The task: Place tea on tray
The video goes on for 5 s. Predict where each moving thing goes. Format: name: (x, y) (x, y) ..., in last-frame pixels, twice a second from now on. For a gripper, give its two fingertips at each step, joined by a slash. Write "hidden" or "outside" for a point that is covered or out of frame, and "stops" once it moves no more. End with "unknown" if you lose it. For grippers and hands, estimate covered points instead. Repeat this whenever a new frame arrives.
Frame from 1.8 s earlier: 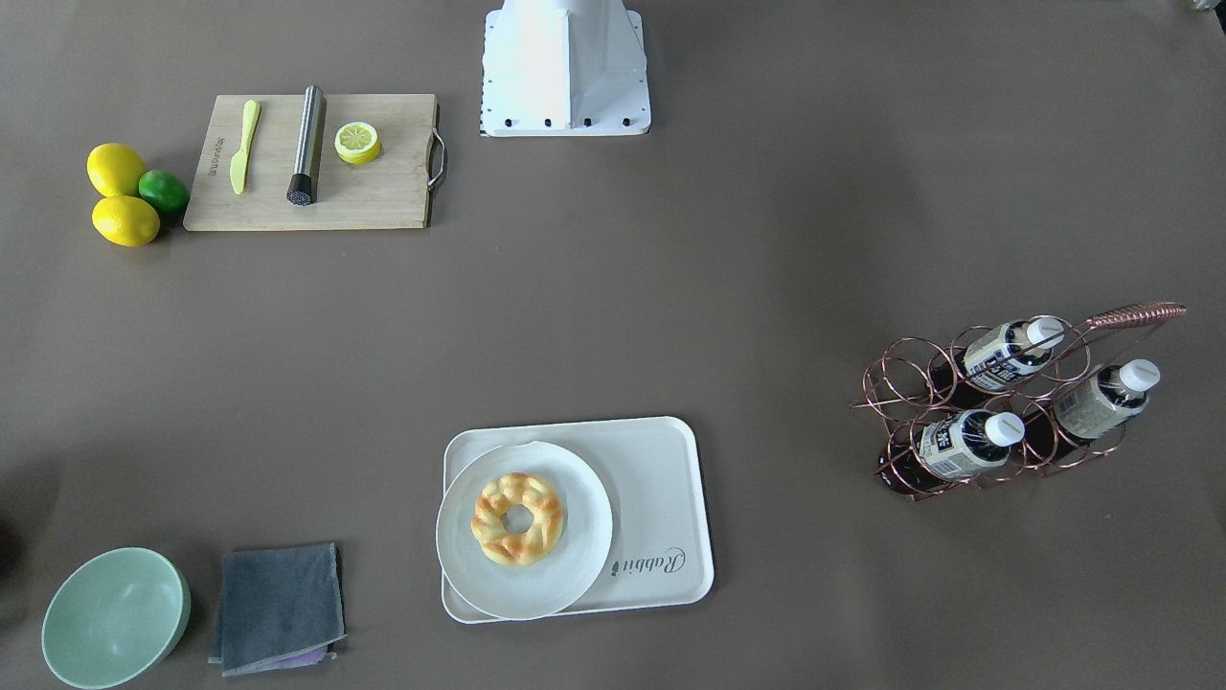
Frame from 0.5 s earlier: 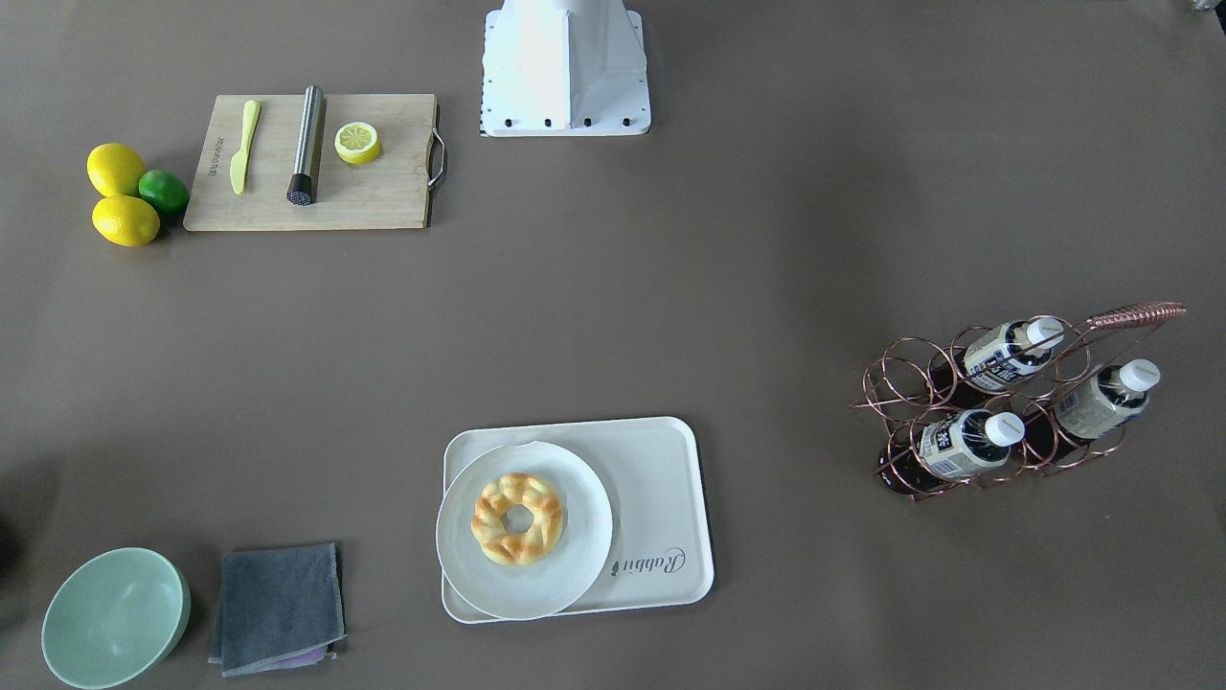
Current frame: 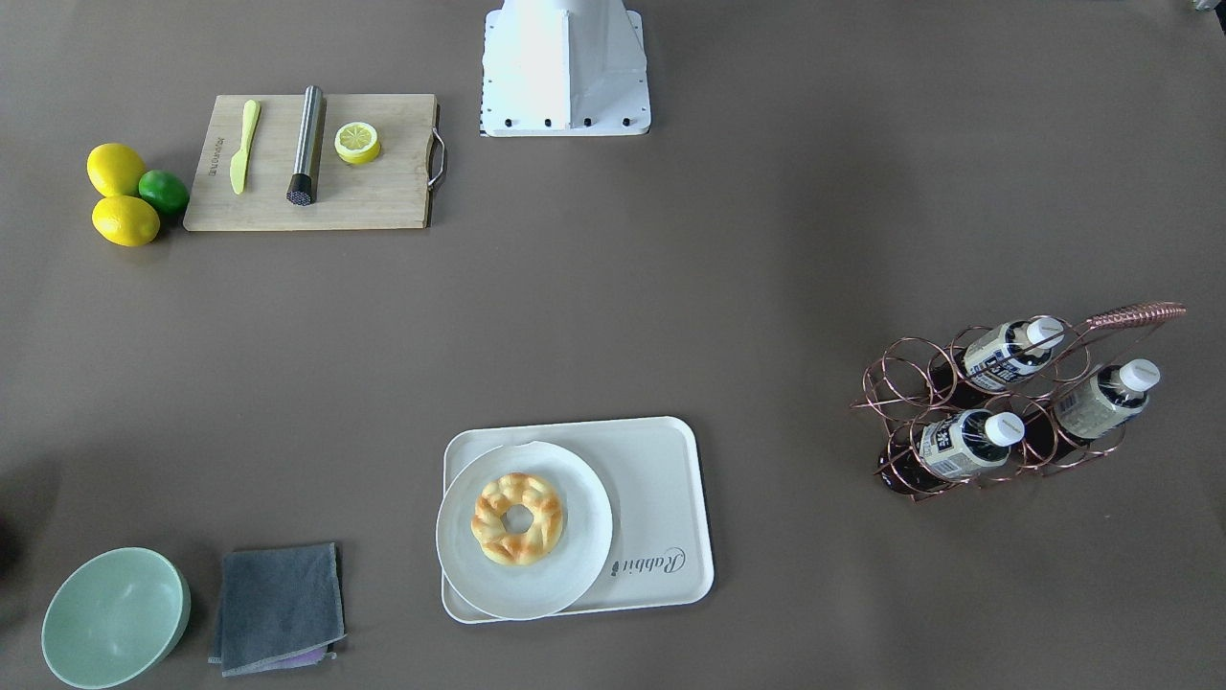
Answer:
dark tea bottle with white cap: (992, 360) (992, 360) (992, 360) (992, 360) (992, 360) (992, 360) (992, 360) (992, 360) (994, 360) (995, 360) (1007, 336)
robot's left gripper: outside outside/(1220, 179) (1208, 239)/(1133, 225) (1140, 278)/(1062, 265) (1065, 310)/(988, 299) (1057, 325)/(981, 312) (1075, 329)/(1000, 317) (1081, 340)/(1008, 330) (1072, 350)/(1011, 342) (1067, 348)/(1022, 342) (1059, 345)/(1029, 341)

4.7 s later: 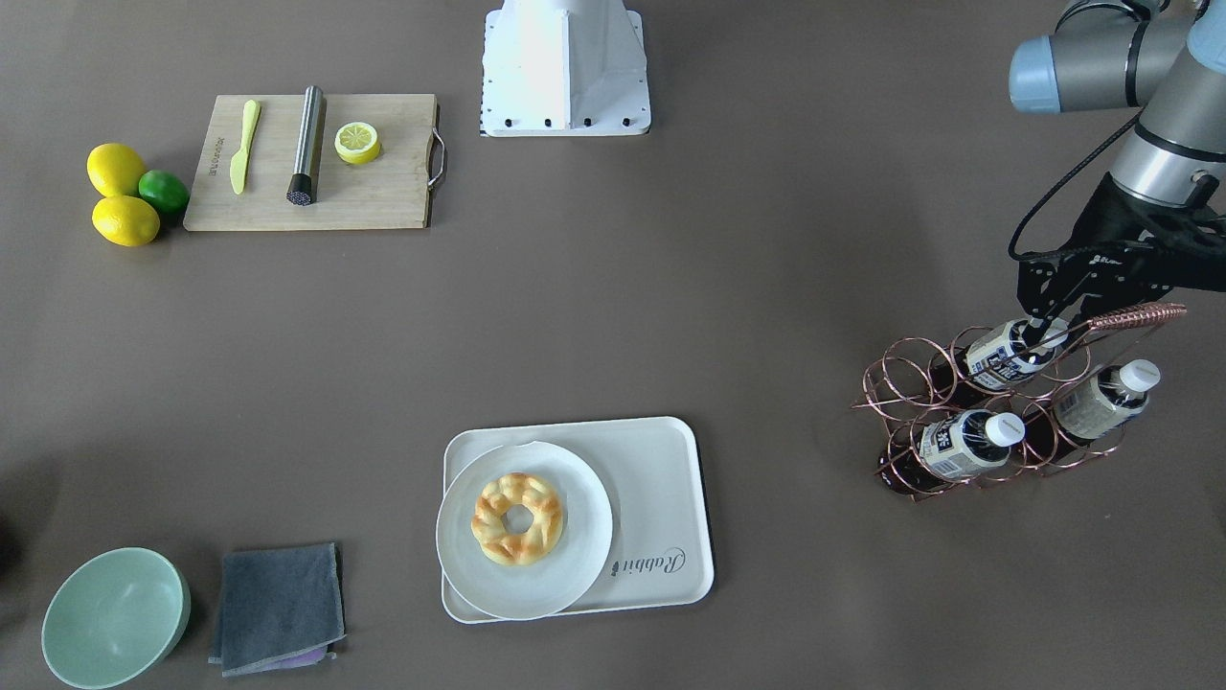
dark tea bottle with white cap: (996, 360) (1016, 318) (1035, 275) (1049, 232) (932, 186) (785, 179) (678, 192) (596, 206) (574, 216) stops
robot's left gripper: (1067, 346)/(1024, 341) (1066, 338)/(1037, 334) (1146, 284)/(1116, 278) (1157, 193)/(1126, 185) (1033, 145)/(1002, 136) (851, 142)/(818, 138) (689, 155)/(657, 154) (617, 170)/(587, 170) (591, 182)/(563, 181) stops

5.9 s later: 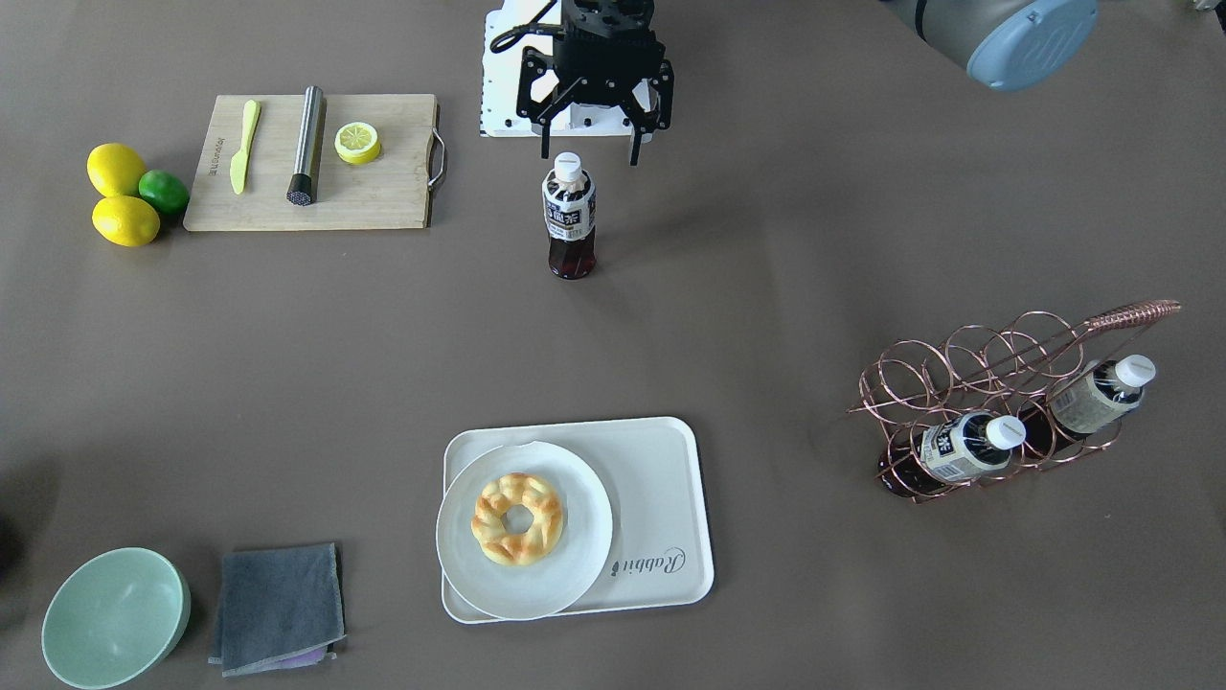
dark tea bottle with white cap: (569, 219) (569, 219) (569, 219) (569, 219) (569, 219) (569, 219) (569, 219) (576, 230) (590, 251) (603, 273) (645, 400)
robot's left gripper: (629, 163)/(548, 156) (766, 170)/(680, 156) (944, 181)/(855, 164) (1122, 202)/(1027, 185) (1211, 209)/(1115, 195) outside/(1144, 193) outside/(1150, 192) outside/(1151, 192) outside/(1143, 190) outside/(1156, 190) outside
robot's right gripper: outside outside (204, 126)/(122, 150) (430, 126)/(351, 144) (565, 135)/(489, 148) (605, 154)/(535, 164) (596, 165)/(535, 174) (592, 169)/(538, 176) (580, 172)/(554, 176) (612, 213)/(583, 217) (674, 355)/(641, 358)

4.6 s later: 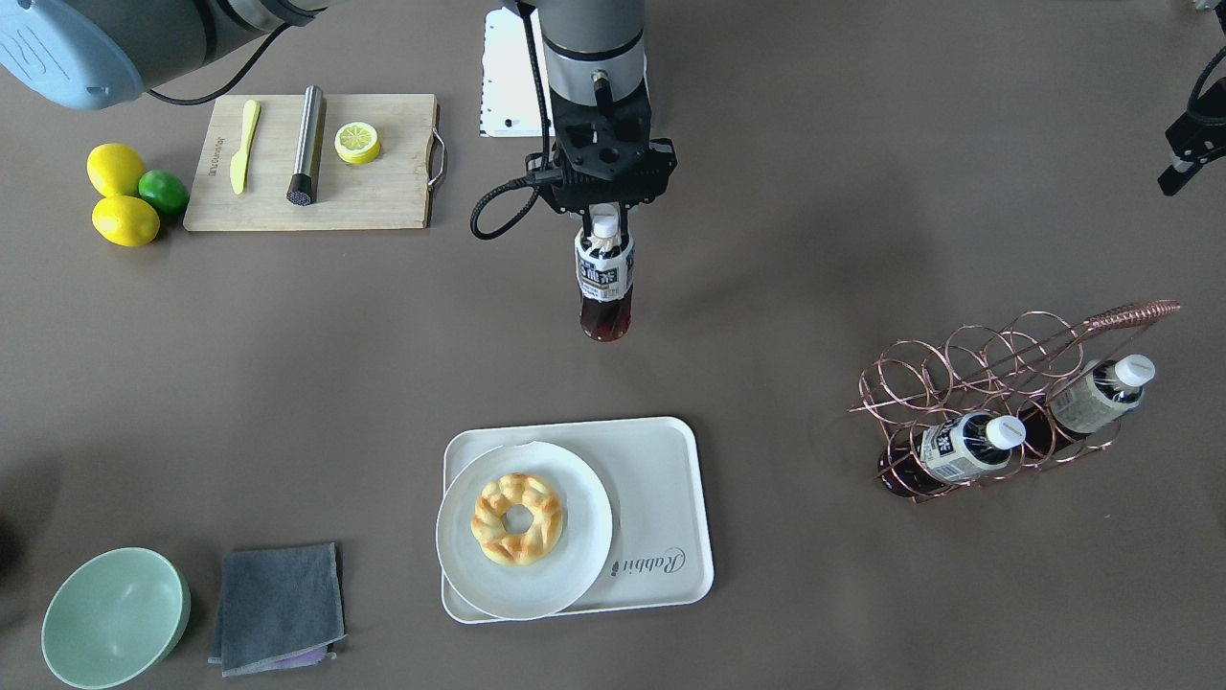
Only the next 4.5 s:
dark tea bottle with white cap: (605, 276) (652, 422) (652, 451) (649, 471) (646, 490) stops
robot's left gripper: outside/(1169, 187) outside outside outside outside outside outside outside outside outside
robot's right gripper: (622, 230)/(592, 234) (678, 375)/(645, 378) (683, 452)/(650, 454) (674, 461)/(641, 462) (697, 457)/(624, 461) (602, 470)/(501, 483) (252, 420)/(151, 442) outside outside outside

